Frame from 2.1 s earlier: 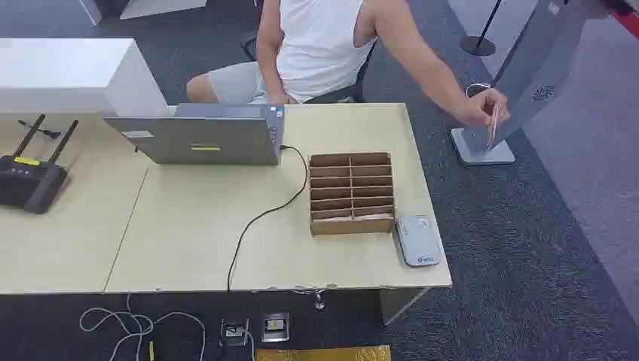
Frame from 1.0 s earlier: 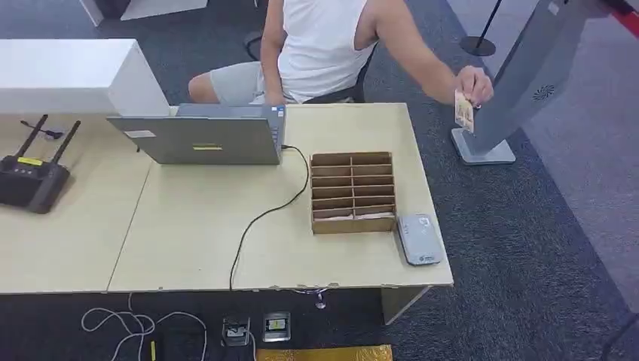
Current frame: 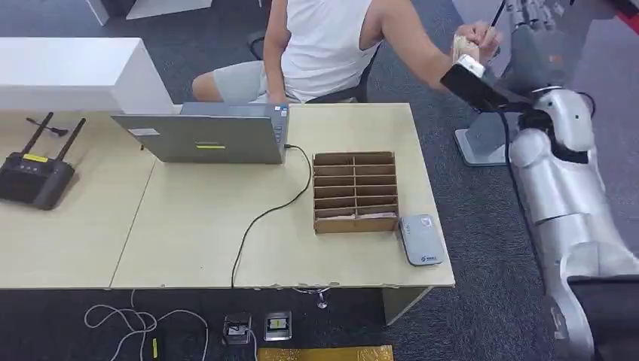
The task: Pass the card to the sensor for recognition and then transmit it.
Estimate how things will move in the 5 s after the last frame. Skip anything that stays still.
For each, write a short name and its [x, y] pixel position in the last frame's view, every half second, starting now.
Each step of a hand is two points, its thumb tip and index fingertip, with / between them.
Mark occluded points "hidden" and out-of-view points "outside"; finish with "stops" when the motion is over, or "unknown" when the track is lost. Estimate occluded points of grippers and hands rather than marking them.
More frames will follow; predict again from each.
beige printed card: [464, 52] [396, 75] [413, 84] [431, 77] [430, 86] [437, 104] [476, 143] [470, 171] [459, 191] [452, 205] [451, 212]
robot hand: [486, 72]/[510, 1] [420, 91]/[431, 11] [426, 91]/[437, 28] [435, 82]/[435, 72] [435, 91]/[433, 82] [440, 109]/[437, 101] [476, 148]/[475, 140] [470, 176]/[470, 167] [460, 195]/[460, 186] [454, 209]/[454, 200] [453, 215]/[454, 206]
human hand on the right: [460, 38]/[474, 40] [392, 63]/[400, 65] [402, 77]/[411, 74] [401, 86]/[408, 82] [328, 119]/[324, 123] [318, 127]/[315, 133] [317, 132]/[312, 138] stops

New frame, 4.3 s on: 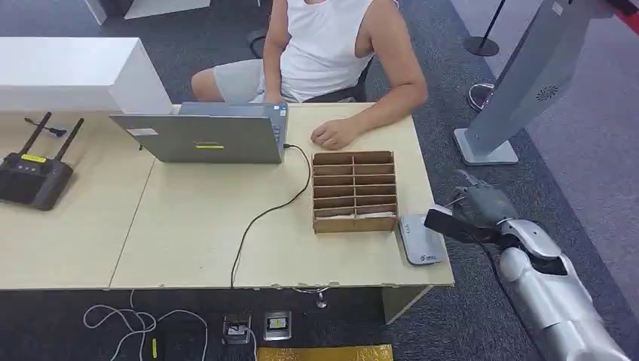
beige printed card: [452, 202] [452, 209] [451, 216] [450, 222] [470, 135] [447, 96] [410, 105] [352, 123] [323, 134] stops
robot hand: [454, 206]/[454, 197] [454, 212]/[454, 203] [453, 218]/[454, 209] [452, 224]/[453, 215] [469, 137]/[467, 129] [449, 98]/[445, 89] [418, 104]/[414, 90] [413, 107]/[411, 76] [394, 111]/[403, 48] [364, 169]/[373, 108] [372, 216]/[365, 170]
human hand on the right: [316, 133]/[312, 139] [316, 133]/[312, 139] [316, 133]/[312, 139] [316, 133]/[312, 139] [337, 126]/[333, 133] [386, 106]/[391, 111] [398, 104]/[407, 108] [351, 119]/[355, 125] [329, 136]/[327, 143] stops

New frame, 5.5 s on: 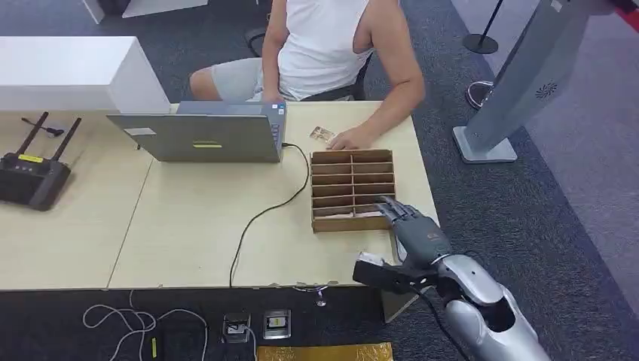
pale printed card: [374, 215] [374, 215] [374, 215] [374, 215] [374, 215] [374, 215] [372, 215] [373, 202] [389, 147] [406, 91] [411, 58]
robot hand: [384, 261]/[376, 205] [387, 249]/[391, 191] [384, 242]/[392, 186] [378, 240]/[389, 185] [375, 238]/[386, 186] [374, 229]/[381, 191] [378, 217]/[377, 208] [381, 202]/[378, 194] [397, 147]/[393, 139] [413, 92]/[409, 83] [418, 59]/[413, 50]
human hand on the right: [330, 140]/[327, 147] [330, 140]/[327, 147] [330, 140]/[327, 147] [330, 140]/[327, 147] [330, 140]/[327, 147] [330, 140]/[327, 147] [331, 140]/[327, 147] [333, 140]/[329, 147] [338, 129]/[336, 136] [344, 119]/[344, 126] [372, 90]/[375, 91]

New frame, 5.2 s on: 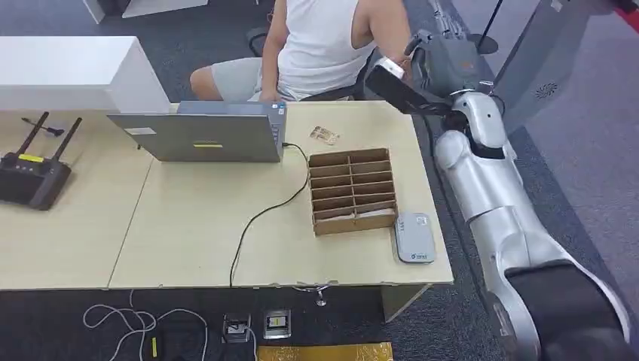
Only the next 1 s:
pale printed card: [406, 58] [402, 90] [376, 122]
robot hand: [413, 59]/[407, 51] [412, 89]/[406, 80] [419, 92]/[436, 26]
human hand on the right: [396, 68]/[401, 63] [389, 89]/[401, 92] [377, 112]/[376, 125]

